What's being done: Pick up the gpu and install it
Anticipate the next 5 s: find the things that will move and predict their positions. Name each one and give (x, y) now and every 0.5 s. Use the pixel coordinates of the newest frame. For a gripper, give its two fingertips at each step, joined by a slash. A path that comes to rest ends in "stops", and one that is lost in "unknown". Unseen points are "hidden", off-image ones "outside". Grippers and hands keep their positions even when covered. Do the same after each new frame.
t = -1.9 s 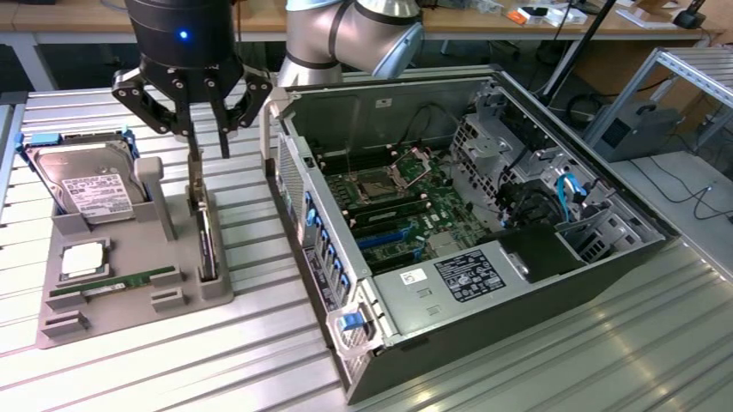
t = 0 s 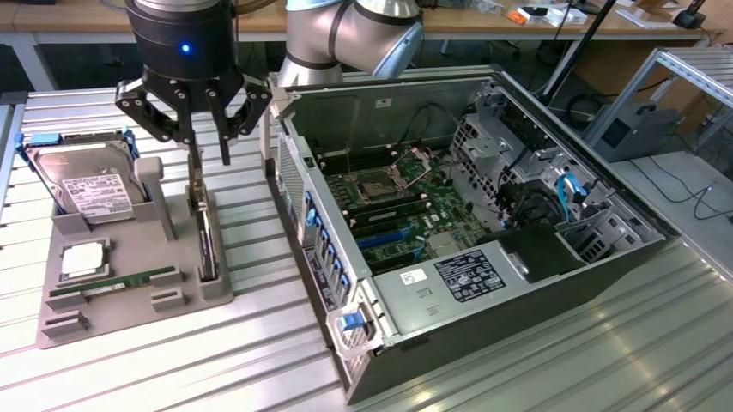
gripper: (224, 158)/(198, 161) (224, 160)/(199, 163) (224, 162)/(199, 164) (224, 164)/(199, 166) (225, 165)/(200, 168) (225, 167)/(200, 169) (225, 168)/(200, 171) (225, 170)/(201, 172) stops

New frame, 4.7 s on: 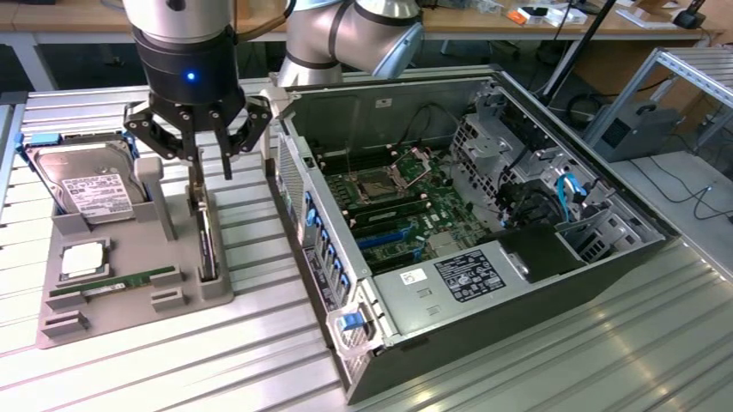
gripper: (226, 174)/(201, 176) (226, 175)/(202, 178) (226, 177)/(202, 179) (226, 179)/(202, 181) (227, 180)/(203, 183) (227, 182)/(203, 184) (227, 183)/(203, 186) (227, 185)/(204, 188) stops

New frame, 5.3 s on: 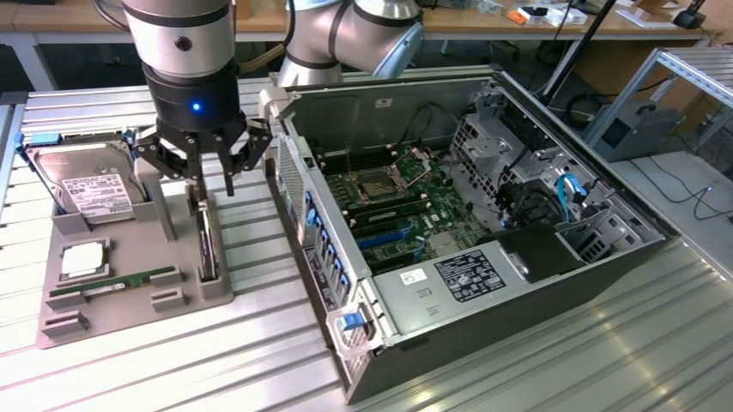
gripper: (228, 190)/(205, 193) (228, 191)/(205, 194) (228, 192)/(205, 195) (228, 194)/(205, 196) (229, 195)/(206, 198) (229, 197)/(206, 200) (229, 199)/(206, 202) (229, 201)/(207, 203) stops

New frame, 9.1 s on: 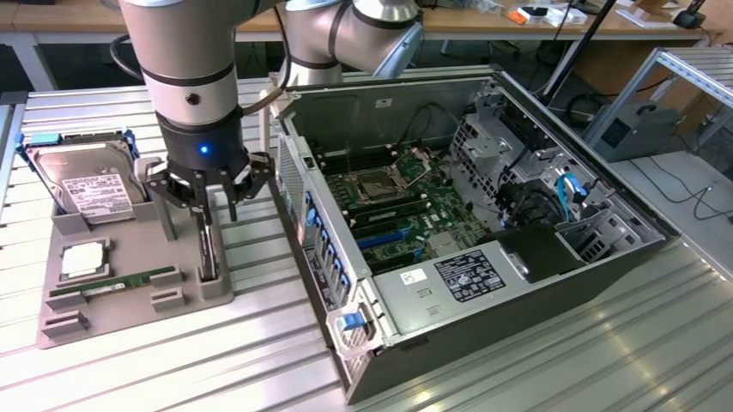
gripper: (231, 215)/(210, 218) (231, 217)/(210, 220) (232, 218)/(210, 221) (232, 217)/(210, 220) (229, 210)/(207, 213) (218, 210)/(196, 213) (215, 210)/(193, 213) (212, 213)/(191, 216) (213, 217)/(191, 220) stops

